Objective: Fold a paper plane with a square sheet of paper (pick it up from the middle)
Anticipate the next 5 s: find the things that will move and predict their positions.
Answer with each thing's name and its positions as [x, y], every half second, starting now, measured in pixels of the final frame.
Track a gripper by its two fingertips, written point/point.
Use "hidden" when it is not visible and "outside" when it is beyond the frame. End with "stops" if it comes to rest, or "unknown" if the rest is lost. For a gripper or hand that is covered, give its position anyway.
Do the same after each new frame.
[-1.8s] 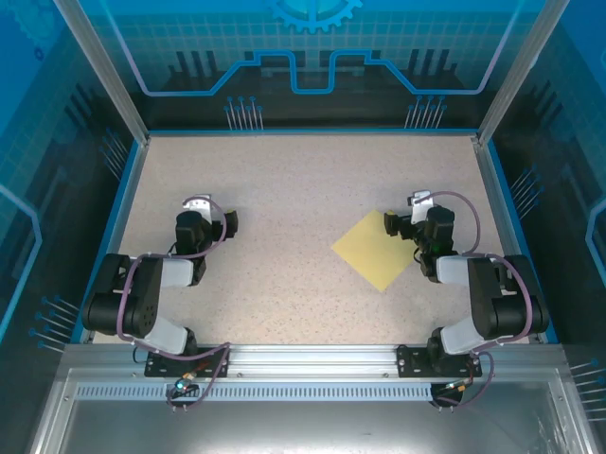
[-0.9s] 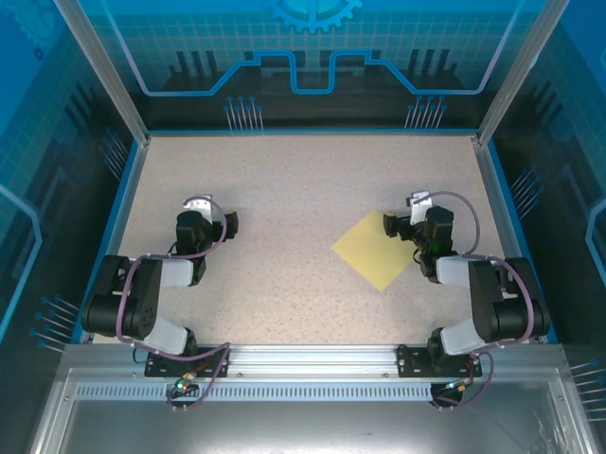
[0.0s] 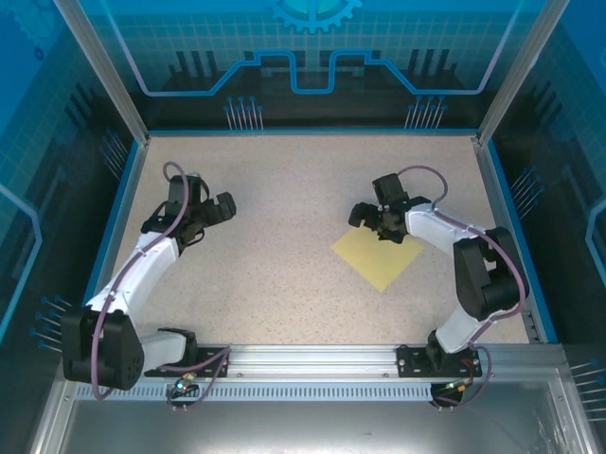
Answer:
yellow square sheet of paper: [378, 250] [373, 242] [338, 232] [329, 230] [336, 236] [343, 244] stops
robot's left gripper: [194, 214]/[226, 203] [198, 222]/[229, 209] [214, 246]/[242, 230] [218, 250]/[245, 233] [221, 250]/[248, 234] [230, 254]/[257, 239] [238, 251]/[264, 236] [241, 251]/[267, 235] [242, 248]/[268, 232] [243, 249]/[269, 234] [244, 251]/[271, 236]
robot's right gripper: [356, 221]/[385, 233] [350, 216]/[377, 229] [293, 213]/[321, 221] [316, 207]/[347, 208] [322, 222]/[351, 219] [337, 247]/[368, 251] [328, 236]/[359, 235] [327, 244]/[358, 239] [329, 245]/[356, 241] [326, 242]/[356, 239] [332, 252]/[363, 249]

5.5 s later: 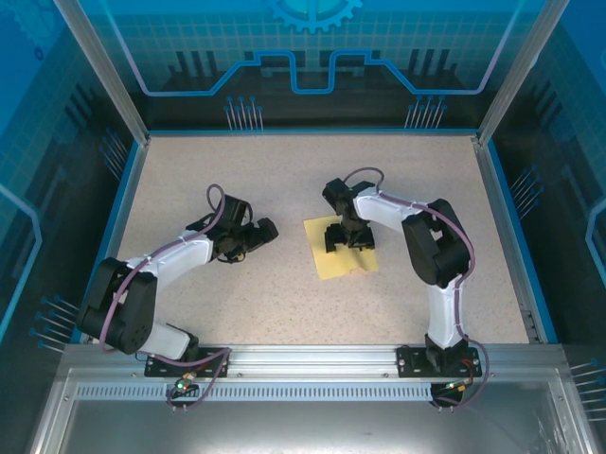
yellow square sheet of paper: [341, 246] [335, 246] [334, 246] [336, 246] [333, 251] [316, 249] [316, 253] [319, 253] [324, 252] [329, 253] [328, 255]
robot's left gripper: [245, 250]/[272, 235] [247, 250]/[273, 235] [248, 249]/[274, 234] [248, 249]/[274, 234] [249, 248]/[276, 234] [258, 247]/[283, 232] [280, 254]/[299, 241] [299, 255]/[308, 247] [310, 245]/[310, 245] [328, 247]/[328, 247] [318, 251]/[318, 251]
robot's right gripper: [335, 252]/[360, 250] [329, 248]/[356, 246] [320, 237]/[350, 235] [325, 237]/[349, 235] [326, 237]/[332, 237] [309, 232]/[315, 235] [320, 242]/[335, 245] [323, 238]/[338, 243] [330, 232]/[347, 239] [350, 232]/[370, 243] [334, 245]/[353, 252]

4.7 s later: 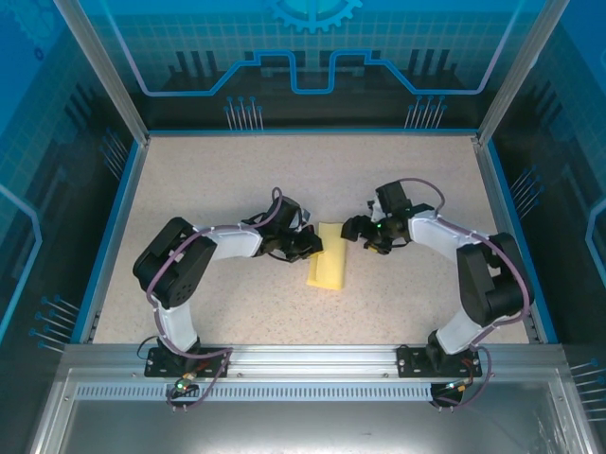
robot's left gripper: [322, 251]/[322, 251] [318, 252]/[318, 252] [317, 253]/[317, 253] [306, 242]/[313, 240] [303, 243]/[309, 241] [292, 241]/[298, 239] [310, 237]/[313, 236] [325, 247]/[325, 247] stops
robot's right gripper: [344, 237]/[364, 246] [333, 247]/[351, 253] [335, 249]/[349, 253] [337, 249]/[350, 253] stops

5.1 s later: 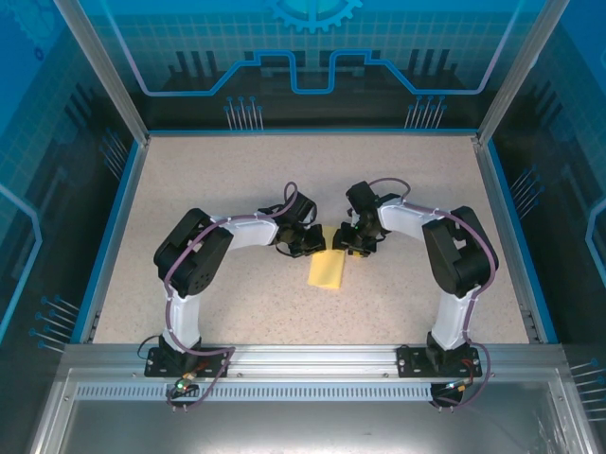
robot's right gripper: [339, 253]/[352, 256] [339, 253]/[352, 257] [338, 253]/[352, 257] [338, 253]/[352, 258] [338, 253]/[352, 258] [338, 253]/[352, 258] [338, 253]/[352, 258] [337, 249]/[351, 254] [341, 239]/[345, 240] [331, 250]/[331, 250] [349, 253]/[349, 253]

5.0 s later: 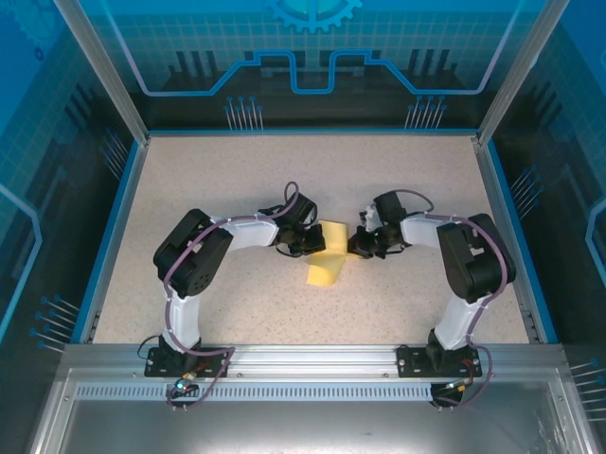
robot's right gripper: [348, 253]/[348, 253] [337, 239]/[337, 239] [346, 239]/[346, 239] [335, 230]/[335, 230] [354, 223]/[354, 223] [343, 239]/[343, 239] [334, 260]/[334, 260] [335, 266]/[335, 266] [338, 270]/[338, 270] [336, 281]/[336, 281] [336, 285]/[336, 285]

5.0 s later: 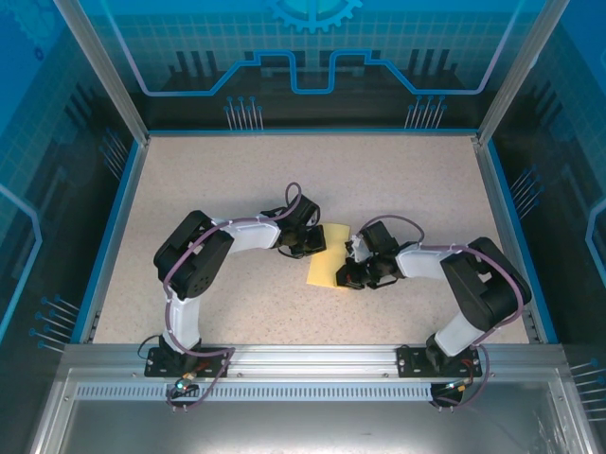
robot's left gripper: [320, 253]/[320, 253] [320, 253]/[320, 253] [320, 253]/[320, 253] [320, 253]/[320, 253] [320, 253]/[320, 253] [321, 252]/[321, 252] [324, 249]/[325, 249] [324, 246]/[325, 246] [306, 246]/[314, 244] [297, 251]/[306, 248] [306, 255]/[307, 255]
robot's right gripper: [336, 285]/[336, 285] [330, 266]/[330, 266] [331, 275]/[331, 275] [344, 284]/[344, 284] [329, 265]/[329, 265] [340, 285]/[340, 285] [340, 254]/[340, 254] [349, 253]/[349, 253] [338, 274]/[338, 274] [329, 278]/[329, 278] [326, 261]/[326, 261]

